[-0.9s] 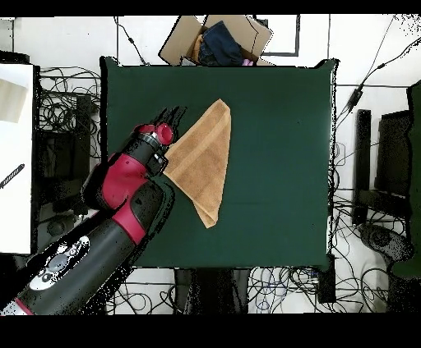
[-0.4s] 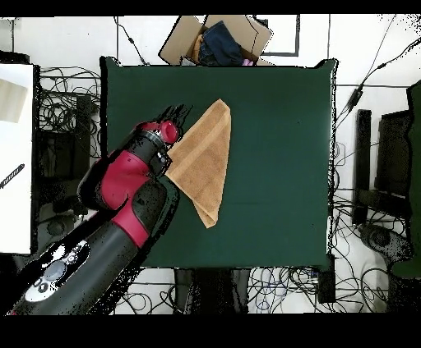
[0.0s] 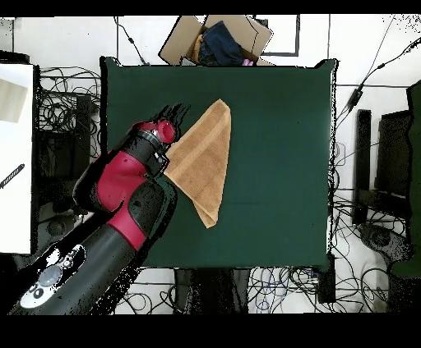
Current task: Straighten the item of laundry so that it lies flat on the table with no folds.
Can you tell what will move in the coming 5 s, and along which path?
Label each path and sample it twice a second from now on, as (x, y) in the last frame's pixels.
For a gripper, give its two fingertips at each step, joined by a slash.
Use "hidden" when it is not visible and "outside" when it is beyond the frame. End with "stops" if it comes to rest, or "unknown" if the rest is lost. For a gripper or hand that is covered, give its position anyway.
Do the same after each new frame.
gripper: (168, 107)/(178, 105) (164, 112)/(173, 110) (173, 123)/(183, 121) (177, 135)/(186, 134) (177, 141)/(185, 141) (178, 148)/(186, 148) (172, 151)/(180, 153) (170, 155)/(178, 157) (168, 156)/(176, 159) (165, 159)/(173, 163) (163, 168)/(170, 171)

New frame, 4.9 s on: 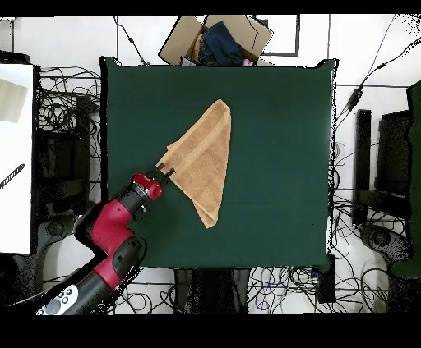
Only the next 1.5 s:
gripper: (163, 167)/(170, 171) (167, 176)/(175, 181) stops

